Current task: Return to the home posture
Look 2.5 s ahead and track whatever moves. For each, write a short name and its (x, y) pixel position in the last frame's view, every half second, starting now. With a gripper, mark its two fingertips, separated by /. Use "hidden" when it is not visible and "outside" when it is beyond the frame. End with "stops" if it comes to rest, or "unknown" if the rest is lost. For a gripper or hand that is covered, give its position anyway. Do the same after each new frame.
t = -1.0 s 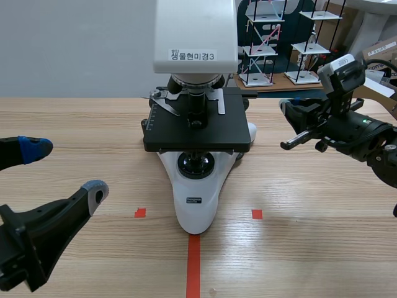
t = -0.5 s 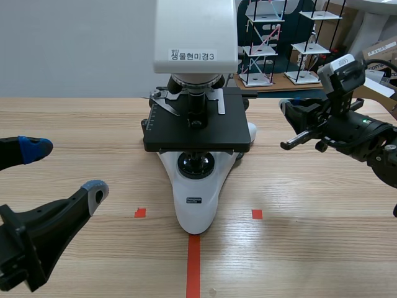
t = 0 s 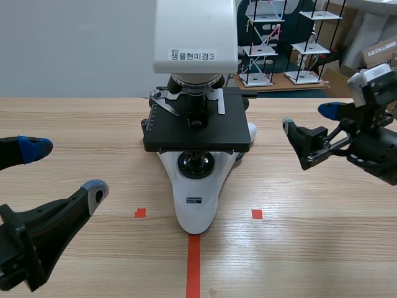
robot's right gripper: (292, 122)/(325, 109) (295, 143)/(351, 105) (311, 181)/(369, 137) stops

